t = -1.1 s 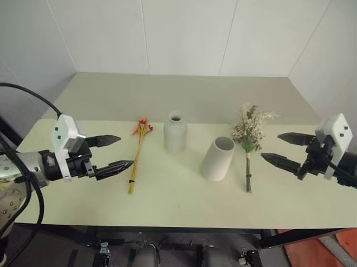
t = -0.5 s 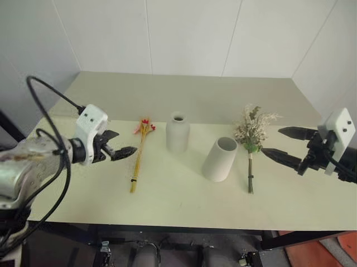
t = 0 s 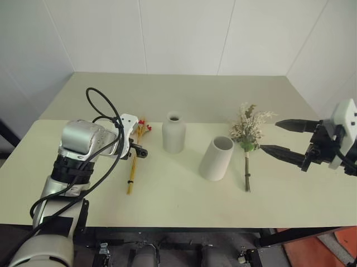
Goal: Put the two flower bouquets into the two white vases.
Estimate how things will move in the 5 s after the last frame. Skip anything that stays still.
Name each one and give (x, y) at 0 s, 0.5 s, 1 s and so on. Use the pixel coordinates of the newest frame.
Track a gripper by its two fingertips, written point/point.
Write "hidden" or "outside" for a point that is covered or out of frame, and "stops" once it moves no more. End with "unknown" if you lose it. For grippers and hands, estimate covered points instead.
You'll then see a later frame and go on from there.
yellow wheat bouquet with pink and red flowers: (139, 148) (136, 149) (138, 82) (165, 19) (183, 35) (199, 55) (199, 67) stops
cream dried bouquet with roses and green leaves: (249, 140) (249, 140) (249, 140) (249, 140) (249, 140) (249, 140) (249, 140) (249, 140) (263, 118) (287, 82) (295, 51)
left gripper: (132, 142)/(147, 154) (132, 156)/(136, 158) (137, 105)/(139, 107) (166, 53)/(167, 55) (181, 63)/(183, 65) (188, 87)/(191, 89) (169, 102)/(175, 118) (149, 119)/(155, 148) (144, 122)/(149, 155) stops
right gripper: (275, 124)/(259, 146) (273, 125)/(258, 146) (272, 126)/(257, 147) (271, 126)/(254, 146) (269, 126)/(251, 147) (271, 126)/(253, 146) (263, 134)/(246, 149) (253, 143)/(238, 152) (259, 128)/(247, 134) (274, 97)/(267, 100) (276, 64)/(273, 65)

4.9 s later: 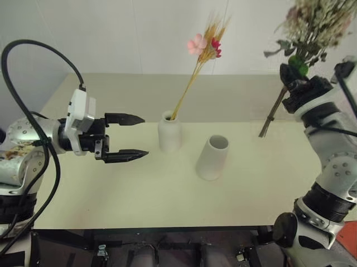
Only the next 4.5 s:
cream dried bouquet with roses and green leaves: (304, 51) (260, 50) (237, 75) (223, 77) (222, 77) (228, 77) (226, 77) (220, 77) (224, 77) (226, 77)
left gripper: (146, 121)/(149, 152) (149, 121)/(152, 152) (149, 121)/(151, 152) (143, 124)/(147, 154) (134, 132)/(141, 160) (162, 92)/(176, 113) (187, 88)/(203, 104) (154, 101)/(168, 119) (129, 112)/(141, 134) (123, 115)/(136, 140)
right gripper: (284, 64)/(281, 65) (243, 65)/(239, 66) (221, 97)/(217, 98) (244, 121)/(222, 128) (261, 126)/(240, 139) (249, 124)/(230, 138) (257, 122)/(236, 134) (261, 125)/(240, 135) (264, 126)/(244, 137) (265, 125)/(245, 137)

